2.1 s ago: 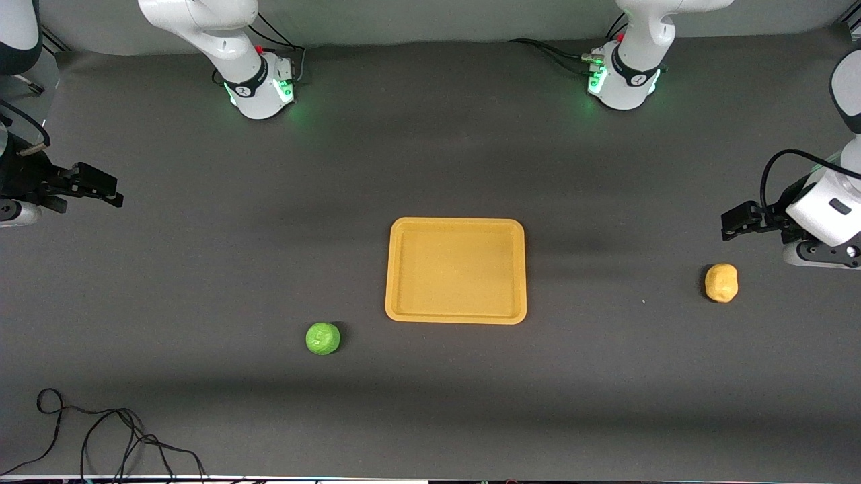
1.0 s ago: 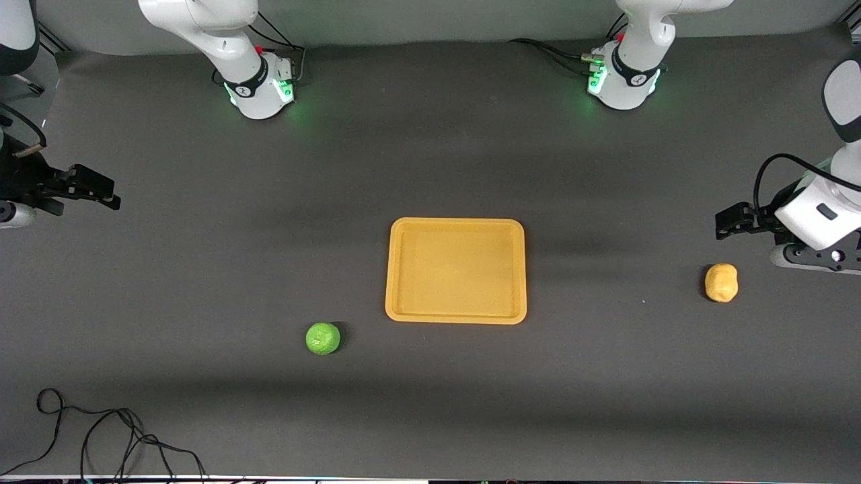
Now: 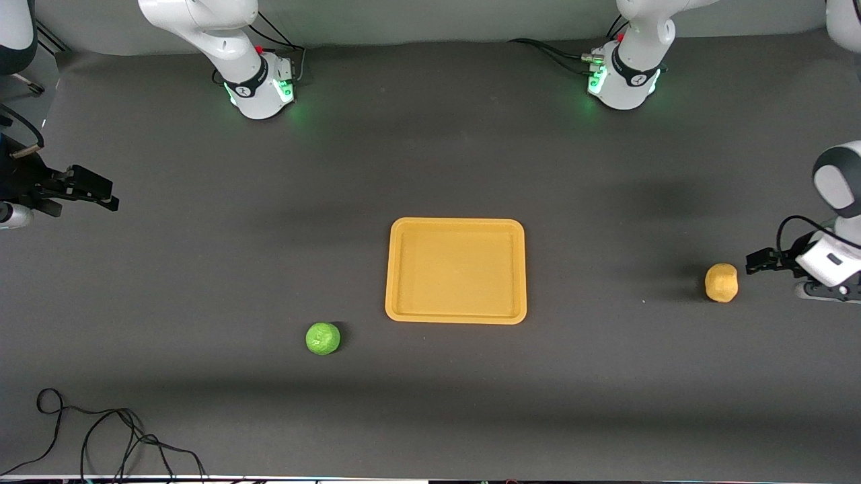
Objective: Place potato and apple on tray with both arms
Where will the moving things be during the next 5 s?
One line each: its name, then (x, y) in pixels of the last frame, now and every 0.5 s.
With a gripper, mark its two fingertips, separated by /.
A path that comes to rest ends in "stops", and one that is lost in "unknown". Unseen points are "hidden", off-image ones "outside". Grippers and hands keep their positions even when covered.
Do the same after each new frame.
yellow potato: (721, 282) (721, 282) (723, 290) (711, 295) (611, 280) (513, 270) (506, 268) stops
green apple: (323, 337) (323, 337) (323, 337) (323, 337) (323, 337) (323, 337) (323, 337) (323, 337) (323, 337) (318, 335) (304, 329)
robot's left gripper: (750, 270)/(793, 273) (721, 268)/(758, 270) (714, 274)/(740, 277) (709, 285)/(729, 285) (596, 265)/(616, 264) (499, 257)/(518, 259) (496, 258)/(514, 259) (496, 257)/(515, 259) (523, 257)/(561, 259) (699, 253)/(753, 255) (730, 233)/(784, 237)
robot's right gripper: (62, 211)/(115, 206) (62, 212)/(114, 206) (64, 213)/(116, 208) (65, 214)/(117, 209) (64, 215)/(116, 210) (66, 215)/(118, 210) (101, 243)/(153, 235) (237, 282)/(288, 277) (267, 322)/(313, 320) (295, 339)/(332, 338) (307, 339)/(336, 338)

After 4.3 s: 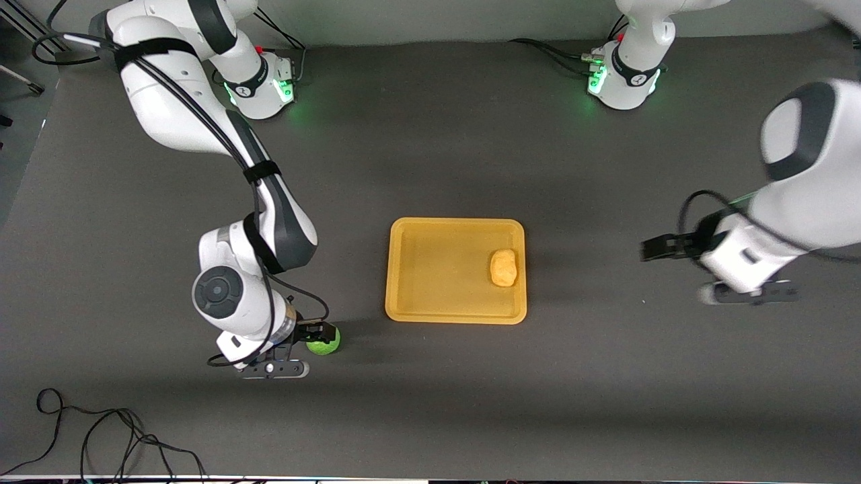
green apple: (323, 337) (309, 332) (295, 326) (290, 299) (371, 251) (450, 240) (449, 270) stops
robot's left gripper: (647, 256)/(694, 254) (749, 238)/(805, 244) (718, 230)/(771, 234) (721, 228)/(774, 232) (719, 230)/(772, 234) (730, 246)/(784, 251) (740, 250)/(796, 258) (738, 252)/(792, 260) (740, 251)/(794, 257) (736, 249)/(791, 255) (750, 239)/(806, 247)
robot's right gripper: (286, 341)/(325, 340) (302, 338)/(337, 337) (302, 342)/(330, 342) (264, 298)/(299, 296) (364, 240)/(400, 240) (430, 241)/(462, 244) (433, 269)/(461, 271) (433, 274)/(461, 276) (428, 268)/(466, 272) (369, 224)/(416, 233) (249, 202)/(302, 207)

